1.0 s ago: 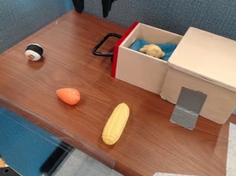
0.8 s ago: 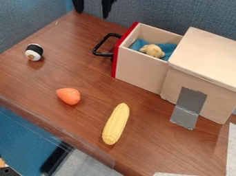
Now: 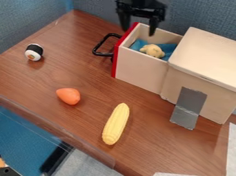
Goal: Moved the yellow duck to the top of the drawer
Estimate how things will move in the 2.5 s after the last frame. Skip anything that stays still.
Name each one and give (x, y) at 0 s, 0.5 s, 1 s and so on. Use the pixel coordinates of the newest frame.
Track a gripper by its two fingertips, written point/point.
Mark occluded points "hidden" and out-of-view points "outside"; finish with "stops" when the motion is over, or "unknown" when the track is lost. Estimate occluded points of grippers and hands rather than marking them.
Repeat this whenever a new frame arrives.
yellow plush duck: (152, 52) (152, 52) (152, 53) (173, 40) (195, 28) (214, 45)
black robot gripper: (125, 30)/(151, 35) (138, 45)/(164, 51) (143, 53)/(159, 58) (165, 40)/(182, 44) (187, 26)/(205, 29) (203, 44)/(226, 48)

